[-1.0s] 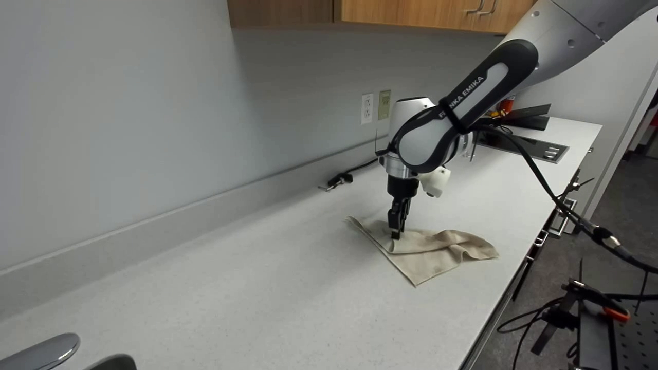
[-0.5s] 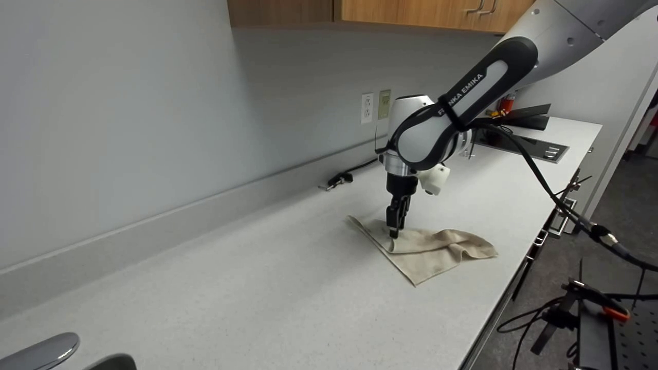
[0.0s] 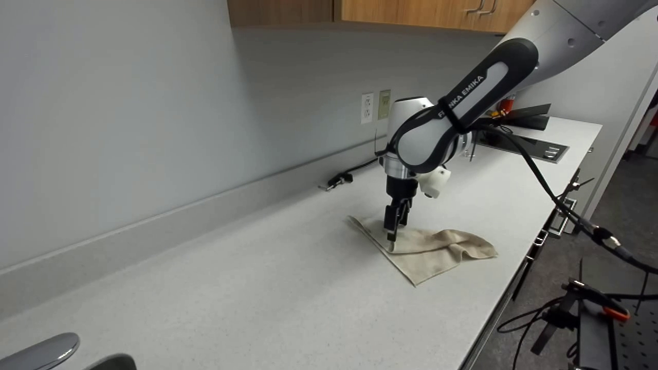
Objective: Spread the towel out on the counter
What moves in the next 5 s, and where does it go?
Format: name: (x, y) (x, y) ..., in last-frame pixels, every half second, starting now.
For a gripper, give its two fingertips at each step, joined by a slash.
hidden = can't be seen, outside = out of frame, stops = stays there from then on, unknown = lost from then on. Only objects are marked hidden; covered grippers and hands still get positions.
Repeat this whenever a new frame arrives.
beige stained towel: (424, 249) (424, 249) (424, 249) (424, 249) (424, 249) (424, 248) (424, 248) (425, 248) (427, 241) (429, 234) (434, 234)
gripper: (403, 225)/(393, 240) (402, 227)/(391, 242) (403, 230)/(391, 243) (405, 233)/(392, 247) (406, 234)/(393, 246) (414, 234)/(400, 246) (417, 240)/(410, 246) (413, 231)/(412, 231) (416, 193)/(415, 194) (434, 186)/(433, 186) (442, 192)/(436, 196)

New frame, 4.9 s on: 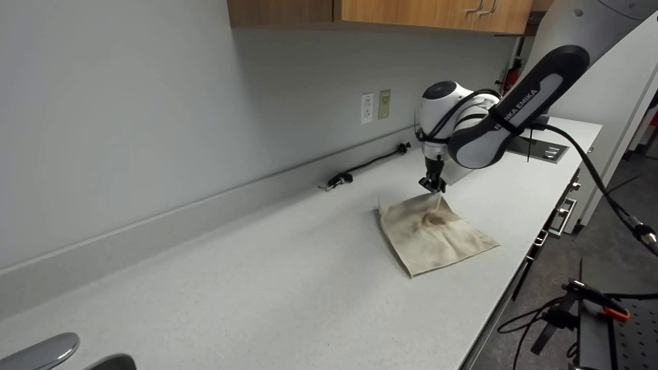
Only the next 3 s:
gripper: (441, 191)/(437, 194) (444, 189)/(427, 200) (432, 177)/(410, 191) (427, 178)/(405, 192) (427, 190)/(404, 202) (440, 179)/(418, 191) (449, 168)/(428, 178)

